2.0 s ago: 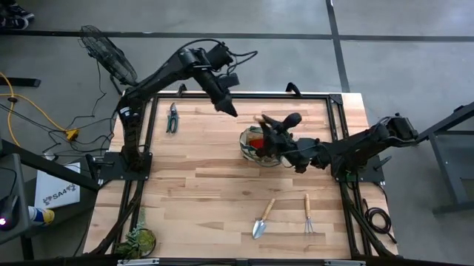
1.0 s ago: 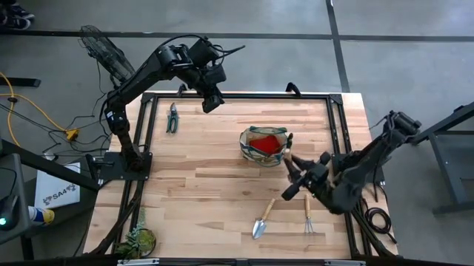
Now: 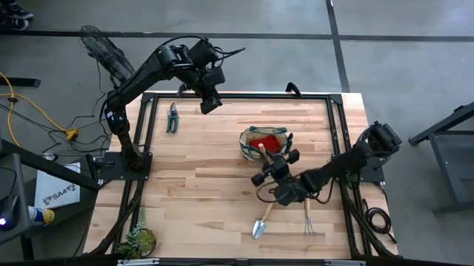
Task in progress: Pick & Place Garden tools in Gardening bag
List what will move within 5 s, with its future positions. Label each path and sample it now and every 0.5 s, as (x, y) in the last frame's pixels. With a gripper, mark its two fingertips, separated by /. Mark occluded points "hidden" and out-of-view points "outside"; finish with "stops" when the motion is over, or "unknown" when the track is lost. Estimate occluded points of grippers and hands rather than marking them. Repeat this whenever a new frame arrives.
small wooden-handled garden tool: (263, 152) (261, 146) (259, 140) (257, 138) (256, 140) (256, 139) (256, 139) (256, 139) (257, 141) stops
robot's right gripper: (260, 151)/(262, 149) (259, 141)/(262, 139) (256, 136)/(259, 134) (254, 135)/(256, 133) (251, 136)/(253, 134) (254, 135)/(256, 133) (254, 135)/(256, 133) (252, 136)/(255, 134) (253, 140)/(256, 138) (257, 139)/(260, 137) (257, 143)/(260, 141)

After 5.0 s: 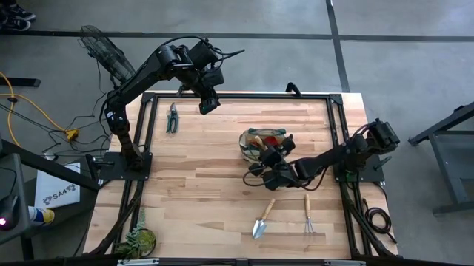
small wooden-handled garden tool: (258, 143) (258, 144) (258, 147) (263, 151) (266, 154) (268, 158) stops
robot's left gripper: (218, 99)/(219, 105) (218, 99)/(219, 105) (218, 99)/(219, 105) (218, 99)/(219, 105) (218, 99)/(219, 105) (218, 99)/(219, 105) (218, 99)/(219, 105) (219, 103)/(221, 108) (223, 111)/(226, 117) (226, 123)/(228, 130) (213, 144)/(212, 152)
robot's right gripper: (257, 143)/(260, 141) (256, 143)/(260, 140) (253, 146)/(259, 141) (257, 140)/(262, 136) (262, 137)/(264, 135) (274, 127)/(274, 127) (277, 149)/(277, 149) (298, 172)/(298, 172) (308, 190)/(308, 190) (296, 206)/(298, 205) (280, 217)/(284, 217)

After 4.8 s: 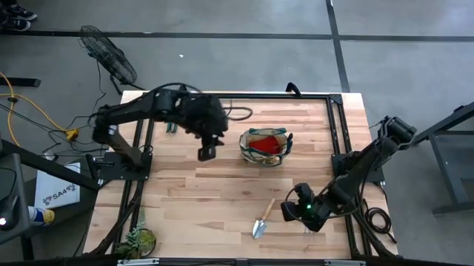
wide trowel with wooden handle: (264, 219) (264, 219) (264, 219) (264, 219) (264, 219) (262, 217) (260, 215) (251, 198) (250, 172) (252, 153) (253, 143)
robot's left gripper: (223, 136)/(224, 143) (197, 152)/(196, 159) (185, 154)/(184, 160) (183, 154)/(182, 160) (182, 154)/(181, 161) (182, 154)/(181, 161) (179, 152)/(178, 159) (165, 145)/(164, 151) (175, 163)/(172, 168) (180, 173)/(176, 178) (180, 173)/(176, 177)
robot's right gripper: (286, 215)/(290, 215) (274, 212)/(280, 213) (270, 204)/(276, 206) (267, 204)/(274, 206) (265, 203)/(271, 205) (267, 204)/(270, 205) (263, 198)/(266, 198) (250, 181)/(252, 181) (245, 152)/(248, 152) (247, 141)/(249, 140) (253, 132)/(256, 131)

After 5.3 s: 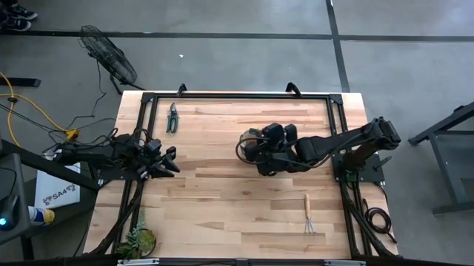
robot's right gripper: (257, 130)/(260, 129) (258, 131)/(261, 130) (255, 138)/(258, 137) (254, 141)/(257, 139) (252, 138)/(255, 137) (256, 140)/(259, 139) (256, 143)/(259, 142) (258, 146)/(261, 144) (257, 150)/(262, 147) (261, 146)/(267, 144) (268, 146)/(268, 146)

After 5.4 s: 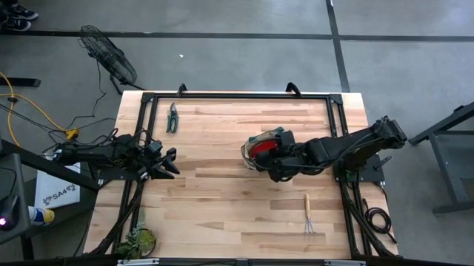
robot's right gripper: (267, 152)/(267, 152) (271, 156)/(271, 156) (271, 158)/(271, 158) (268, 159)/(268, 159) (269, 161)/(269, 161) (266, 165)/(266, 165) (262, 168)/(262, 168) (266, 166)/(266, 166) (267, 169)/(267, 169) stops

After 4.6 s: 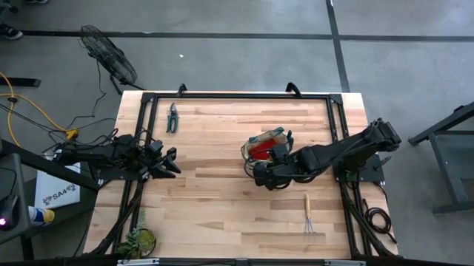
robot's left gripper: (181, 174)/(176, 178) (181, 174)/(176, 178) (181, 174)/(176, 178) (181, 174)/(176, 178) (181, 173)/(176, 177) (184, 152)/(183, 156) (178, 140)/(180, 141) (182, 135)/(185, 136) (184, 130)/(189, 131) (175, 127)/(180, 127) (171, 125)/(176, 125)
robot's right gripper: (268, 170)/(268, 170) (269, 168)/(269, 168) (285, 162)/(285, 162) (286, 159)/(286, 159) (286, 157)/(286, 157) (288, 141)/(288, 141) (304, 125)/(304, 125) (311, 106)/(311, 105) (306, 93)/(306, 93) (309, 89)/(309, 89) (313, 85)/(313, 85)

